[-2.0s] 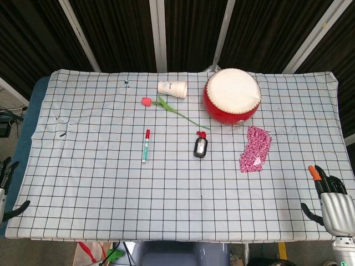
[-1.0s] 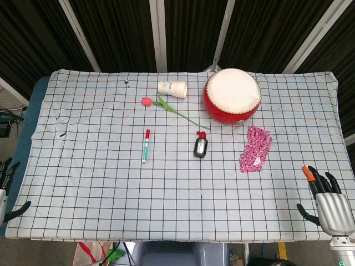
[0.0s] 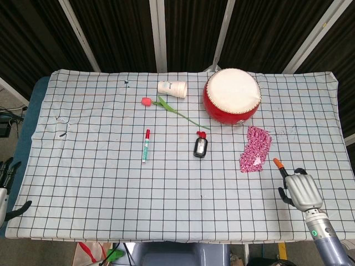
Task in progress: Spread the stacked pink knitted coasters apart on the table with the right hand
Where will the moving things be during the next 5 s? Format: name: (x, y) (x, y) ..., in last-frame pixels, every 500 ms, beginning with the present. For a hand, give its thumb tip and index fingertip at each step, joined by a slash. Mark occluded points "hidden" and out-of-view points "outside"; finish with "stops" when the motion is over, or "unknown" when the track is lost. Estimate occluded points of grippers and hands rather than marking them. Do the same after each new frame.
pink patterned coaster: (251, 165) (251, 165) (251, 165) (251, 165) (251, 165) (251, 165) (251, 165) (254, 170) (257, 177) stops
right robot hand: (280, 188)/(275, 159) (274, 189)/(265, 165) (263, 188)/(254, 166) (259, 187)/(249, 165) (259, 187)/(250, 165) (260, 187)/(250, 165) (261, 188)/(252, 166) (264, 191)/(255, 171) (269, 200)/(258, 181) (271, 200)/(260, 182) (268, 197)/(258, 179)

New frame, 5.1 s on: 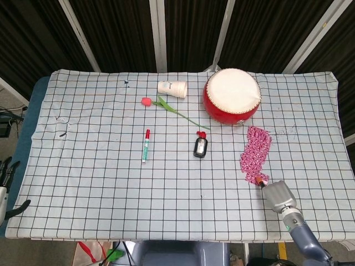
pink patterned coaster: (257, 178) (255, 177) (253, 186) (253, 190) stops
pink patterned coaster: (251, 164) (250, 163) (250, 163) (250, 163) (250, 163) (248, 163) (238, 165) (228, 167) (223, 168) stops
right robot hand: (267, 197)/(258, 178) (267, 198)/(256, 178) (265, 202)/(253, 183) (264, 197)/(252, 178) (263, 188)/(253, 169) (261, 185)/(252, 165) (251, 186)/(242, 166) (240, 187)/(230, 168) (239, 183)/(228, 162) (245, 178)/(235, 154) (266, 183)/(259, 155)

